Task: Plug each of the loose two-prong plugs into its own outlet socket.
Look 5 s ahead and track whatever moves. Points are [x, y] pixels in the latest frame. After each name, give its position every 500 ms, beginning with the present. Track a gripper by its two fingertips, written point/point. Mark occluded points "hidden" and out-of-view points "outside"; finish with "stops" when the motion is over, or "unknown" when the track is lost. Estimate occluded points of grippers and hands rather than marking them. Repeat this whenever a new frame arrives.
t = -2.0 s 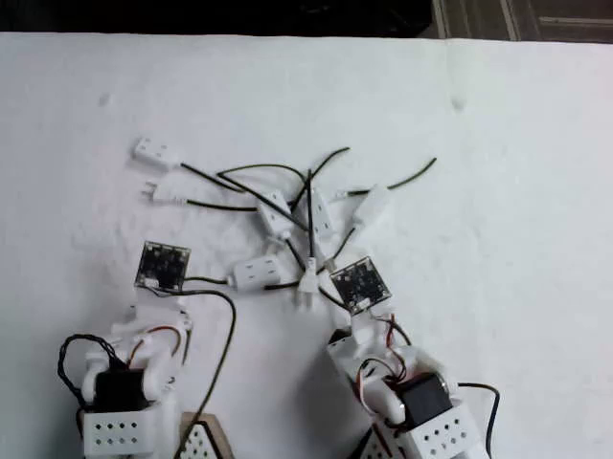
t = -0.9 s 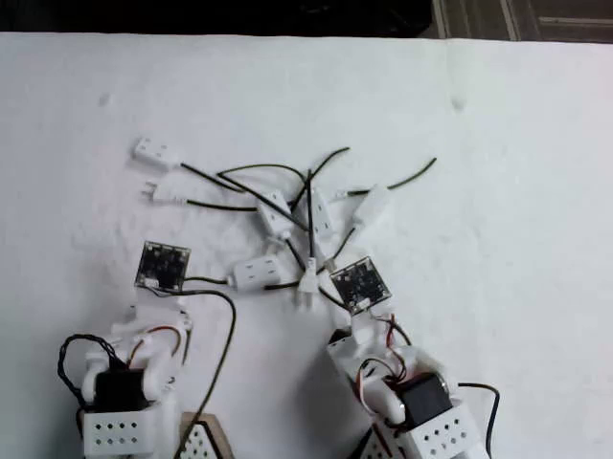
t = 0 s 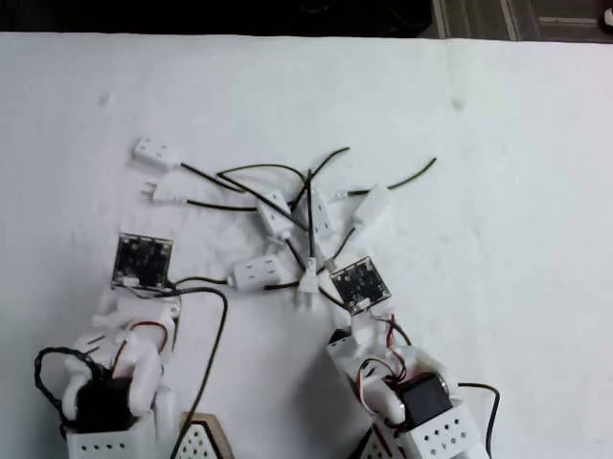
white plug with curved black cord: [295, 223] [295, 223] [295, 223] [295, 223] [295, 223] [295, 223] [295, 223] [287, 224] [291, 243] [297, 266] [296, 266]
white plug with straight black cord: [309, 255] [309, 255] [309, 255] [309, 255] [309, 255] [309, 255] [309, 255] [304, 255] [301, 242] [299, 226] [299, 226]
white outlet socket with black cord: [352, 229] [352, 229] [352, 229] [352, 229] [352, 229] [352, 229] [352, 229] [352, 229] [355, 236] [358, 245] [358, 245]
left gripper: [159, 279]/[170, 282] [165, 251]/[177, 253] [182, 240]/[194, 250] [163, 256]/[176, 264] [135, 278]/[147, 281] [130, 284]/[143, 286] [130, 285]/[143, 287] stops
right gripper: [335, 332]/[346, 327] [335, 332]/[346, 327] [335, 332]/[346, 327] [334, 322]/[345, 317] [333, 309]/[345, 305] [325, 289]/[341, 280] [304, 275]/[327, 264] [287, 276]/[314, 263] [283, 279]/[311, 265] [282, 281]/[310, 268] [281, 284]/[308, 272]

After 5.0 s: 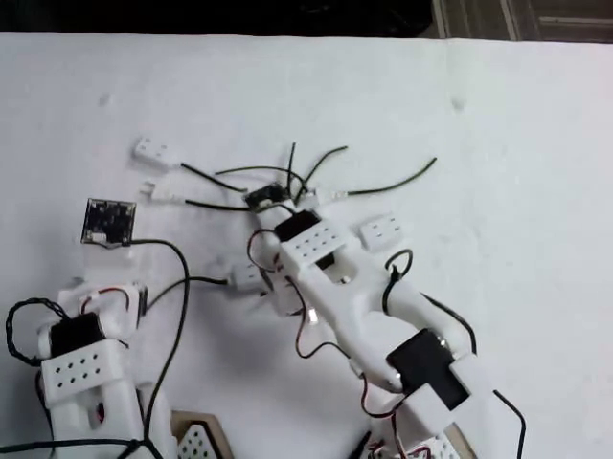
white plug with curved black cord: [296, 266] [293, 262] [293, 262] [296, 241] [299, 225] [298, 237] [328, 258] [334, 262] [341, 244] stops
left gripper: [133, 288]/[146, 290] [133, 288]/[146, 290] [133, 288]/[146, 290] [125, 268]/[140, 270] [148, 236]/[168, 241] [235, 229]/[259, 241] [278, 251]/[297, 279] [216, 236]/[237, 246] [231, 253]/[237, 287] [253, 254]/[245, 296] [256, 249]/[247, 288]
right gripper: [281, 284]/[308, 272] [284, 285]/[305, 273] [286, 289]/[304, 278] [290, 276]/[308, 266] [294, 271]/[313, 262] [289, 280]/[311, 272] [287, 288]/[307, 278] [289, 283]/[310, 275] [306, 272]/[324, 264] [311, 271]/[328, 264] [312, 272]/[329, 264]

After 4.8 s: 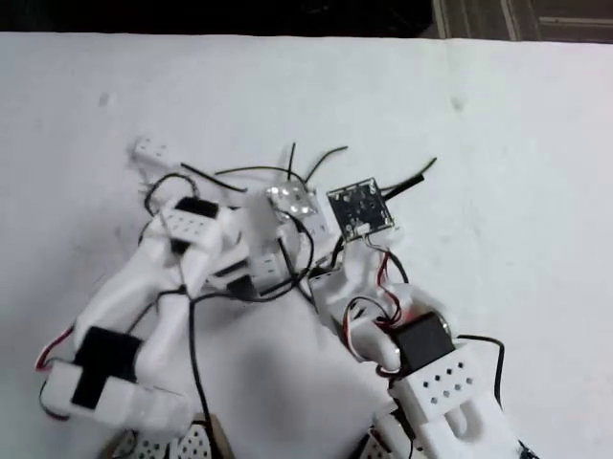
white plug with curved black cord: [343, 241] [343, 243] [343, 242] [337, 237] [303, 233] [264, 230] [231, 226] [229, 224] [232, 222] stops
white outlet socket with curved cord: [232, 280] [217, 270] [205, 271] [195, 282] [194, 286] [194, 288] [194, 290] [196, 290] [202, 291] [206, 296] [206, 296]
left gripper: [262, 252]/[255, 295] [247, 243]/[236, 277] [234, 247]/[222, 288] [203, 251]/[209, 287] [177, 261]/[192, 286] [153, 273]/[174, 286] [134, 283]/[160, 286] stops
right gripper: [311, 272]/[329, 264] [312, 272]/[329, 265] [312, 273]/[329, 265] [308, 268]/[325, 260] [279, 262]/[296, 256] [246, 257]/[262, 252] [218, 252]/[234, 248] [216, 250]/[233, 246] [221, 251]/[237, 246] [227, 259]/[243, 254] [228, 263]/[244, 257]

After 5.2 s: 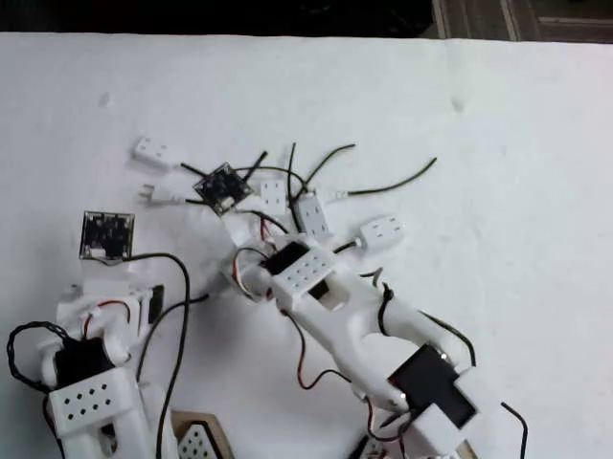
white plug with curved black cord: [237, 225] [251, 220] [249, 224] [249, 233] [250, 242] [252, 249] [255, 255] [257, 261] [258, 257] [262, 246] [268, 233]
white outlet socket with curved cord: [206, 296] [219, 299] [219, 299] [219, 300] [219, 301] [221, 308] [224, 319] [224, 319] [223, 318] [225, 310] [229, 300]
left gripper: [136, 285]/[162, 288] [136, 285]/[162, 288] [136, 285]/[162, 288] [136, 285]/[162, 288] [136, 285]/[162, 288] [136, 285]/[162, 288] [136, 285]/[162, 288] [167, 279]/[192, 292] [199, 281]/[222, 311] [223, 277]/[236, 309] [245, 271]/[247, 301]
right gripper: [228, 263]/[244, 257] [239, 258]/[256, 252] [239, 264]/[255, 258] [239, 270]/[255, 263] [239, 276]/[255, 269] [241, 283]/[258, 273] [244, 290]/[264, 278] [283, 300]/[300, 277] [302, 295]/[322, 273] [314, 290]/[335, 271] [325, 288]/[347, 270]

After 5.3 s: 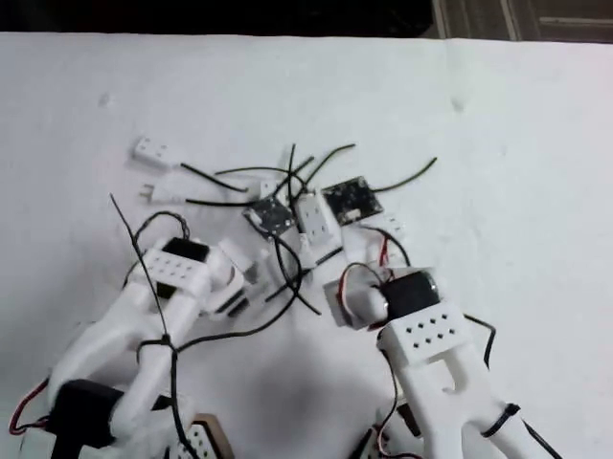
white plug with curved black cord: [271, 226] [261, 158] [257, 103] [261, 80] [289, 83] stops
white outlet socket with curved cord: [231, 294] [226, 233] [230, 181] [244, 153] [259, 150] stops
left gripper: [259, 268]/[253, 296] [248, 212]/[253, 238] [251, 158]/[261, 181] [266, 120]/[276, 142] [267, 102]/[284, 130] [245, 93]/[257, 119] [222, 92]/[231, 116] [191, 136]/[203, 159] [155, 226]/[170, 238] [158, 269]/[170, 277] [166, 283]/[176, 291]
right gripper: [331, 286]/[354, 270] [343, 279]/[368, 265] [350, 274]/[376, 263] [348, 275]/[374, 263] [345, 276]/[371, 264] [343, 277]/[369, 264] [339, 277]/[364, 264] [327, 275]/[352, 260] [316, 265]/[342, 251] [296, 255]/[322, 241] [293, 257]/[318, 246]

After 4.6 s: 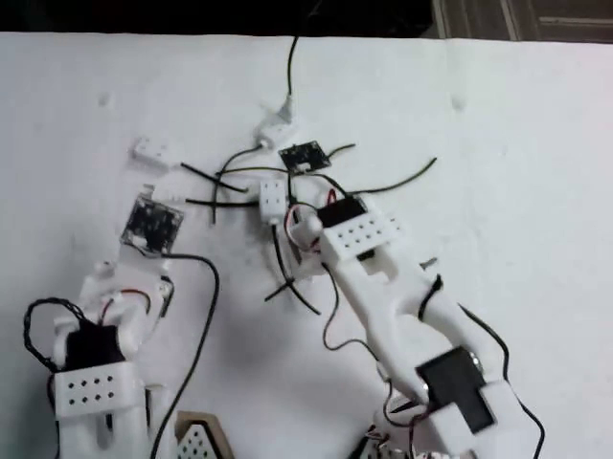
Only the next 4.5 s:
white plug with straight black cord: [299, 226] [299, 226] [294, 222] [294, 214] [301, 208] [338, 203] [375, 199] [397, 196] [397, 196] [404, 197]
white outlet socket with black cord: [278, 223] [278, 223] [271, 223] [273, 222] [274, 222] [274, 222] [274, 222] [274, 222] [250, 215] [241, 220]
left gripper: [162, 274]/[173, 283] [167, 285]/[177, 294] [167, 285]/[177, 294] [167, 285]/[178, 294] [174, 282]/[186, 290] [204, 261]/[222, 269] [234, 240]/[259, 248] [253, 226]/[284, 234] [241, 214]/[270, 224] [237, 215]/[263, 225]
right gripper: [294, 254]/[320, 241] [292, 258]/[318, 247] [286, 252]/[306, 246] [286, 246]/[304, 239] [292, 240]/[310, 234] [326, 238]/[344, 233] [359, 236]/[378, 232] [379, 234]/[398, 231] [379, 234]/[398, 231] [385, 234]/[404, 231]

